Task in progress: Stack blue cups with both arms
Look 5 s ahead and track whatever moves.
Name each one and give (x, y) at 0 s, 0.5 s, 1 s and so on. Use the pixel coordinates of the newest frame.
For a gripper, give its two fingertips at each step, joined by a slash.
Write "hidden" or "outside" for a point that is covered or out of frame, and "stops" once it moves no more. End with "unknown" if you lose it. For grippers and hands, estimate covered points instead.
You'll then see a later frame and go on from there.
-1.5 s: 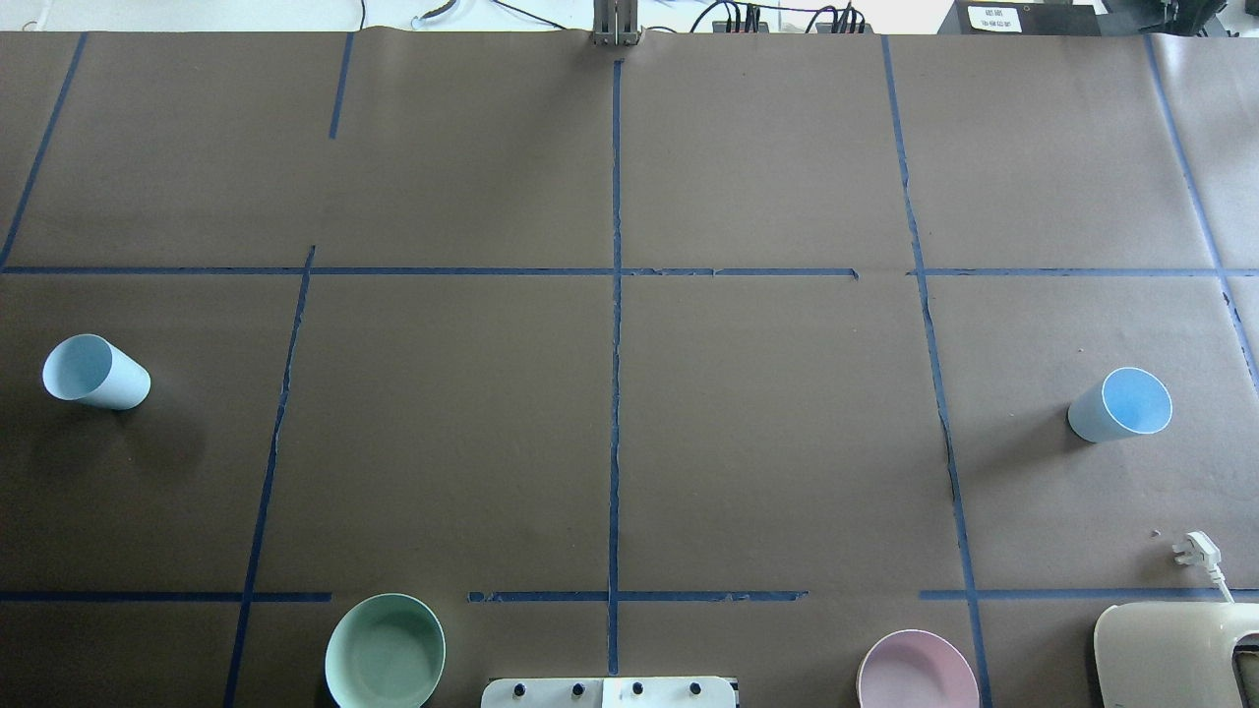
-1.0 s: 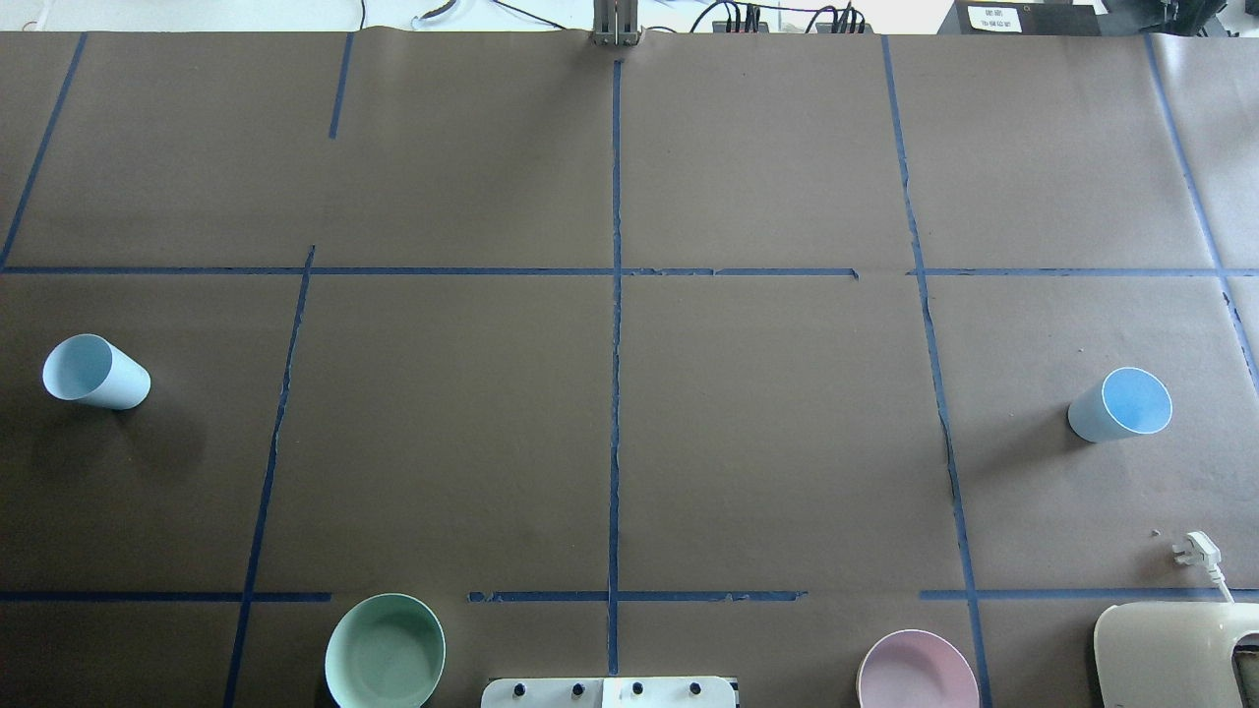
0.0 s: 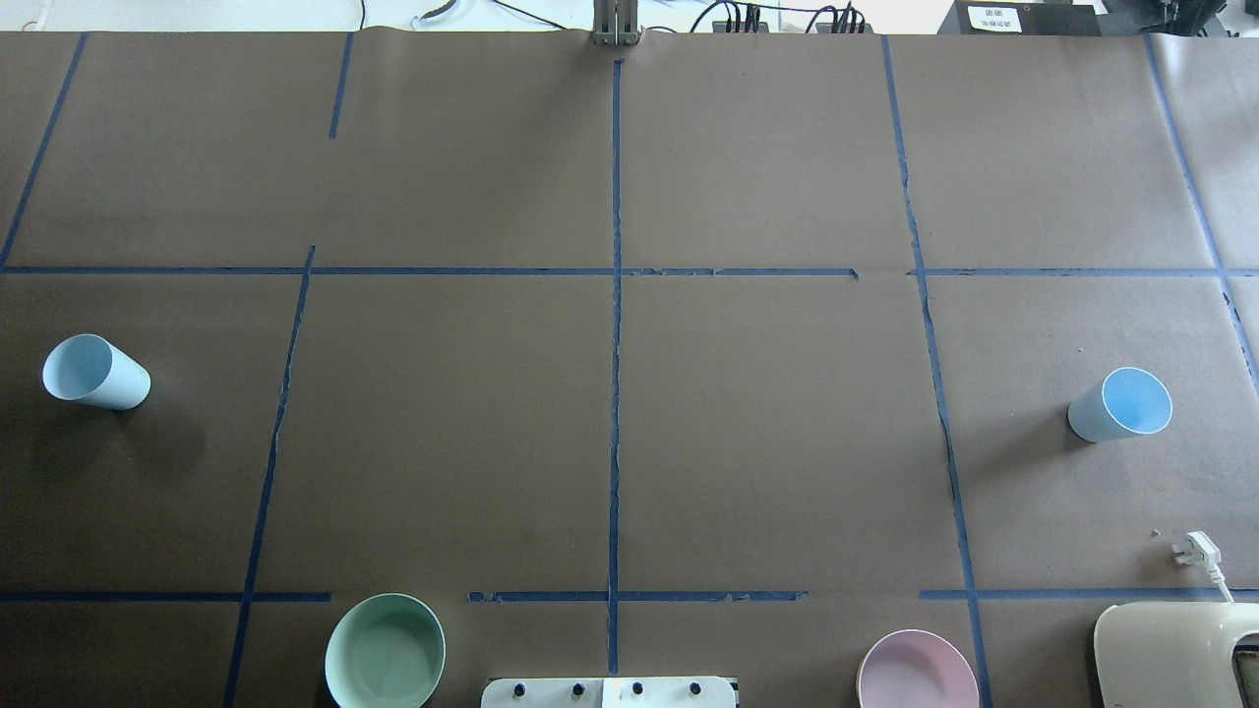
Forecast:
light blue cup: (96, 372) (96, 372) (96, 372) (96, 372) (96, 372) (158, 349) (265, 310) (378, 274) (563, 279) (611, 307) (618, 311)
robot's left gripper: outside outside outside outside/(31, 345) (6, 379)/(79, 378) (34, 381)/(89, 381) (99, 357)/(102, 357) (354, 285)/(356, 285) (532, 287)/(535, 287) (583, 316)/(586, 316) (592, 321)/(600, 320)
robot's right gripper: outside outside outside outside outside outside outside outside outside (1255, 328)/outside (1242, 334)/outside

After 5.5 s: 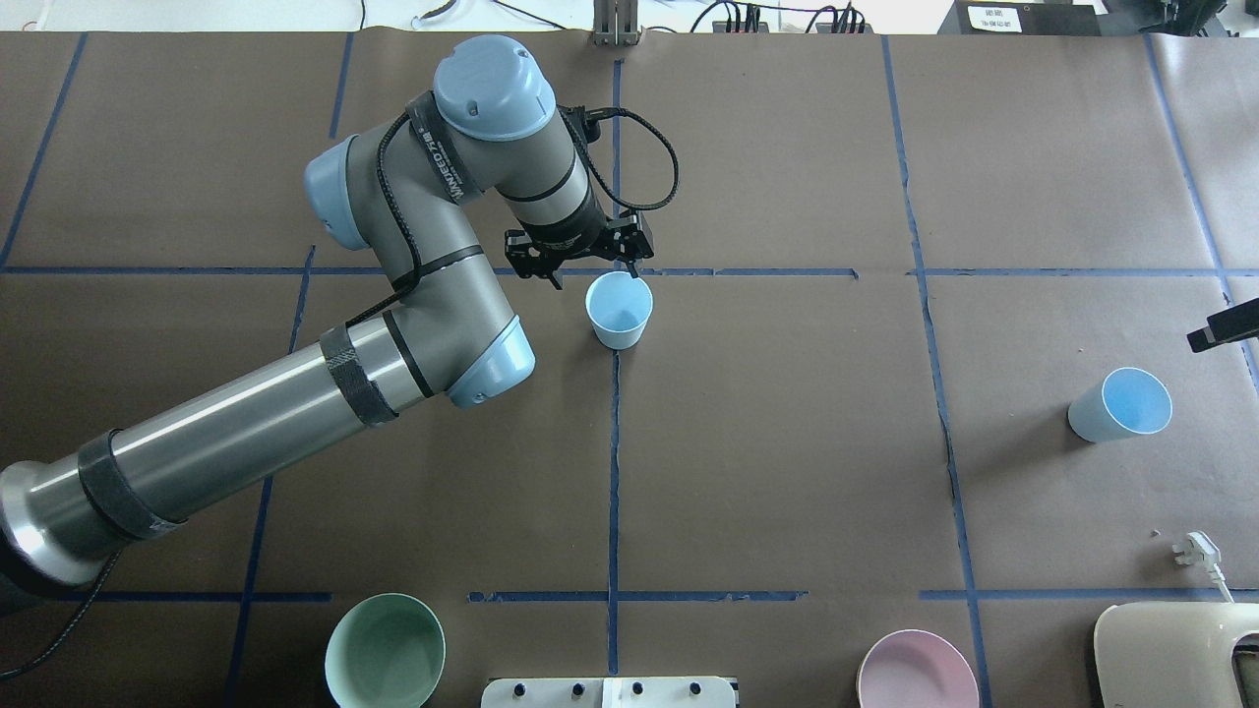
blue cup: (1121, 405) (1121, 405) (1121, 405) (1121, 405) (1107, 386) (1000, 302) (816, 251) (670, 268) (639, 279) (612, 290) (616, 296)
robot's left gripper: (569, 285)/(630, 276) (556, 279)/(629, 266) (555, 279)/(628, 267) (538, 286)/(611, 274) (515, 255)/(588, 240) (388, 227)/(461, 213) (261, 233)/(333, 225) (237, 237)/(310, 229) stops
robot's right gripper: (1192, 344)/(1254, 338) (1141, 364)/(1204, 360) (1137, 394)/(1198, 388) (1121, 408)/(1170, 404) (1123, 402)/(1128, 401) (1040, 283)/(1043, 283) (831, 256)/(834, 256) (672, 282)/(675, 282) (640, 293)/(642, 293) stops

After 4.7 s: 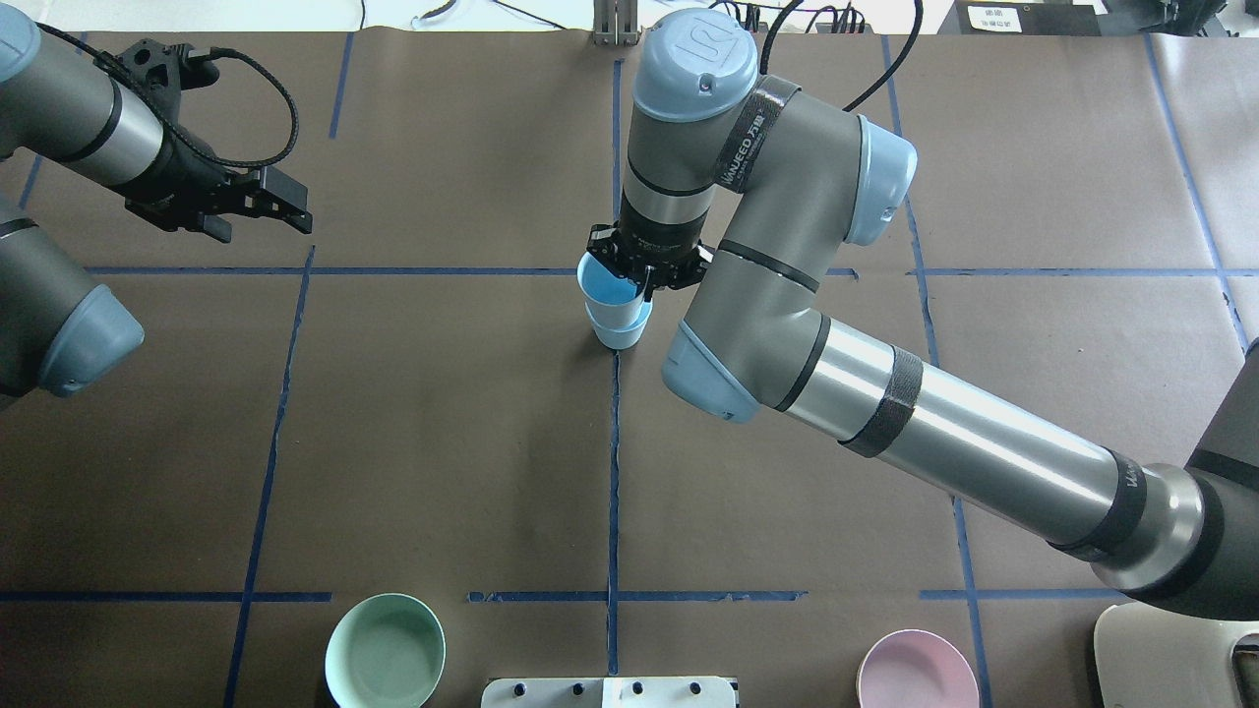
robot's left gripper: (236, 236)/(310, 227) (236, 236)/(309, 227) (172, 240)/(244, 243) outside/(51, 210) outside outside outside outside outside outside outside
robot's right gripper: (642, 294)/(644, 294) (633, 291)/(659, 297) (757, 242)/(837, 258) (1041, 231)/(1119, 224) (1212, 234)/outside (1257, 235)/outside outside outside outside outside outside

